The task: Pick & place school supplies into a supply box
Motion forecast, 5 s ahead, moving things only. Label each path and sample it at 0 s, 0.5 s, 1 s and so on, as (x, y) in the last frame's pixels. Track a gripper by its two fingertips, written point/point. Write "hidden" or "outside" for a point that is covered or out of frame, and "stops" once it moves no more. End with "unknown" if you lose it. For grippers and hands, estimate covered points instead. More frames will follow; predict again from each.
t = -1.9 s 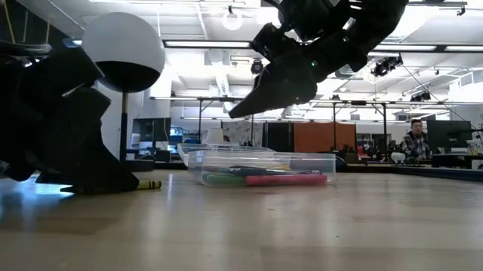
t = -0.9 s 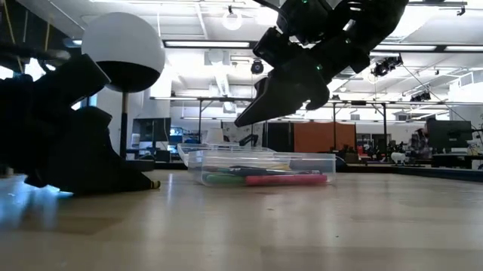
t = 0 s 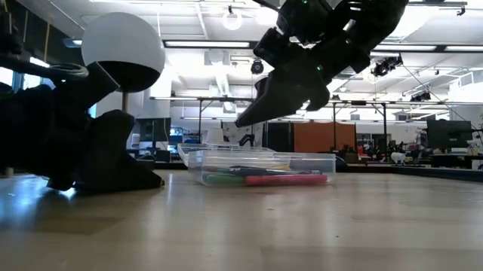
yellow crayon: (117, 186) (155, 97) (184, 121) (214, 145) (243, 169) (243, 169) (243, 169) (244, 169) (249, 169) (249, 169) (245, 169)
clear plastic supply box: (260, 166) (260, 166) (260, 166) (260, 166) (260, 166) (260, 166) (260, 166) (261, 166) (267, 166) stops
robot's left gripper: (149, 191)/(151, 192) (189, 103)/(192, 102) (255, 132)/(257, 131) (267, 145)/(275, 142) (224, 99)/(226, 99) (178, 119)/(179, 119) (180, 136)/(181, 136) (192, 144)/(192, 144) (210, 157)/(210, 157) (240, 131)/(240, 131) (237, 126)/(237, 126)
robot's right gripper: (239, 123)/(238, 123) (294, 97)/(292, 97) (318, 92)/(316, 93) (312, 87)/(310, 88) (315, 86)/(312, 89) (318, 109)/(315, 111) (329, 117)/(329, 117) (344, 131)/(344, 131) (355, 135)/(355, 135) (354, 159)/(354, 159) (356, 159)/(356, 159)

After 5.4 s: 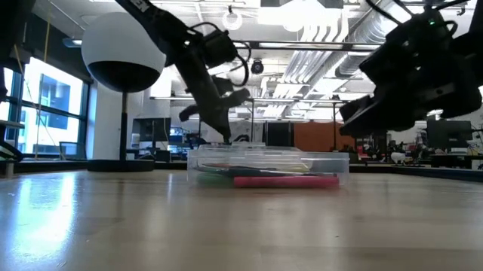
yellow crayon: (241, 169) (240, 169) (225, 168) (225, 168) (225, 168) (225, 168) (225, 168) (225, 164) (228, 156) (234, 169) (237, 169)
clear plastic supply box: (267, 166) (266, 166) (251, 167) (251, 167) (251, 167) (251, 167) (251, 167) (252, 164) (254, 159) (260, 166) (262, 166)
robot's left gripper: (230, 135)/(230, 135) (243, 154)/(244, 153) (251, 154)/(251, 154) (268, 118)/(268, 118) (203, 103)/(205, 103) (164, 121)/(165, 121) (174, 153)/(174, 153) (188, 172)/(188, 172) (210, 161)/(211, 161) (200, 172)/(201, 171) (207, 164)/(209, 163)
robot's right gripper: (343, 129)/(343, 129) (332, 151)/(332, 151) (322, 162)/(322, 162) (322, 160)/(322, 160) (324, 162)/(324, 162) (323, 162)/(323, 162) (323, 161)/(323, 161) (324, 164)/(324, 164) (326, 166)/(326, 166) (322, 124)/(322, 124) (305, 106)/(305, 106)

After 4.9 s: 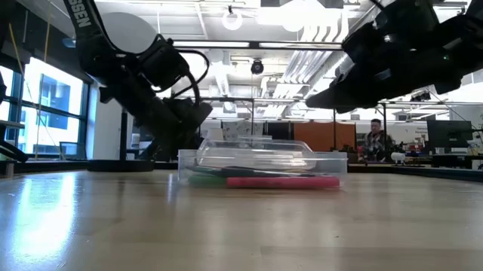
clear plastic supply box: (262, 166) (265, 166) (270, 168) (273, 169) (273, 169) (273, 169) (273, 169) (273, 170) (268, 170) (262, 169) (260, 169)
robot's left gripper: (206, 166)/(207, 165) (211, 159)/(213, 159) (218, 152)/(219, 151) (223, 146)/(224, 145) (227, 130)/(227, 130) (227, 123)/(227, 123) (255, 90)/(255, 90) (252, 98)/(252, 97) (236, 97)/(236, 96) (213, 116)/(213, 116) (203, 171)/(203, 170)
robot's right gripper: (307, 103)/(307, 103) (296, 122)/(296, 120) (294, 120)/(293, 119) (308, 134)/(306, 133) (316, 146)/(315, 144) (316, 144)/(315, 144) (318, 146)/(317, 146) (315, 148)/(315, 148) (315, 148)/(315, 148) (308, 138)/(308, 138) (304, 123)/(304, 123)

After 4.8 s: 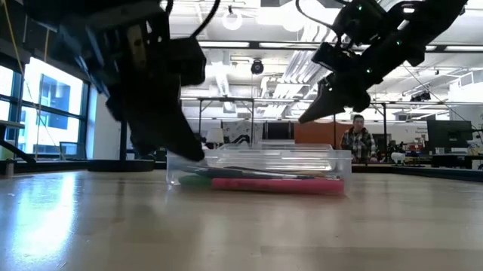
yellow crayon: (229, 171) (230, 171) (231, 171) (232, 171) (239, 170) (246, 170) (253, 171) (260, 171) stops
clear plastic supply box: (260, 169) (260, 169) (260, 168) (261, 160) (271, 145) (279, 147) (287, 153) (294, 160) (294, 162) stops
robot's left gripper: (202, 157)/(202, 156) (205, 170)/(205, 170) (213, 172)/(213, 171) (213, 174)/(213, 174) (220, 168)/(220, 168) (230, 158)/(230, 158) (235, 133)/(236, 132) (237, 58)/(237, 58) (243, 134)/(243, 134) (237, 149)/(237, 148) (244, 142)/(244, 141)
robot's right gripper: (300, 122)/(300, 122) (314, 146)/(314, 146) (308, 165)/(308, 165) (305, 145)/(305, 145) (304, 128)/(304, 128) (298, 109)/(298, 109) (307, 112)/(307, 112) (306, 135)/(306, 135) (306, 137)/(306, 137) (303, 136)/(303, 136) (286, 128)/(286, 128)

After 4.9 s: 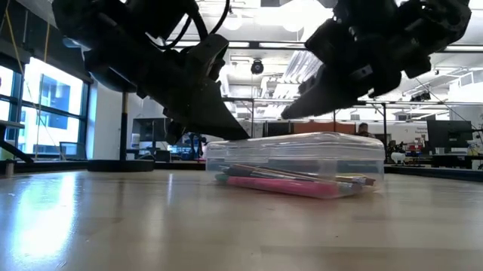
yellow crayon: (263, 171) (260, 171) (260, 172) (262, 172) (263, 172) (264, 172) (264, 172) (265, 172) (271, 172) (275, 173) (270, 172)
clear plastic supply box: (295, 165) (294, 165) (294, 165) (294, 165) (295, 165) (296, 165) (296, 165) (297, 164) (301, 164) (306, 164) (302, 158)
robot's left gripper: (243, 142)/(243, 142) (242, 140)/(242, 139) (205, 117)/(205, 117) (220, 157)/(220, 157) (228, 154)/(228, 154) (224, 159)/(224, 159) (224, 159)/(224, 159) (228, 159)/(228, 159) (250, 175)/(250, 175) (253, 174)/(253, 174) (230, 144)/(230, 144)
robot's right gripper: (284, 114)/(284, 114) (283, 159)/(283, 159) (281, 154)/(281, 154) (279, 151)/(279, 151) (281, 152)/(281, 152) (277, 117)/(277, 117) (323, 145)/(323, 145) (311, 166)/(311, 166) stops

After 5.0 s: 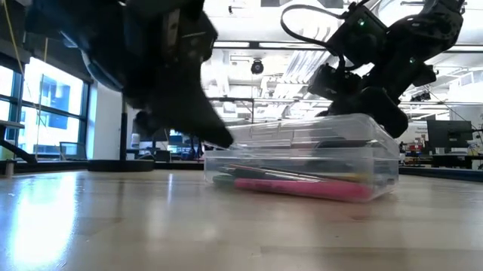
yellow crayon: (270, 172) (269, 172) (267, 172) (267, 172) (265, 172) (258, 172) (256, 172) (255, 172) (259, 171) (265, 170) (263, 170)
clear plastic supply box: (302, 158) (300, 157) (299, 154) (299, 157) (299, 163) (293, 165) (291, 165) (288, 165) (291, 165) (293, 163) (290, 159)
robot's left gripper: (230, 144)/(230, 144) (254, 130)/(254, 130) (261, 95)/(261, 95) (266, 119)/(266, 119) (250, 149)/(250, 149) (250, 118)/(250, 118) (207, 115)/(207, 115) (220, 159)/(221, 159) (213, 161)/(213, 161) (212, 161)/(212, 161) (174, 170)/(174, 170)
robot's right gripper: (308, 165)/(308, 165) (306, 162)/(306, 162) (309, 127)/(309, 127) (297, 105)/(297, 105) (303, 148)/(303, 148) (303, 103)/(303, 103) (353, 35)/(353, 35) (343, 129)/(343, 129) (364, 179)/(364, 179) (371, 171)/(371, 171) (387, 175)/(387, 175)

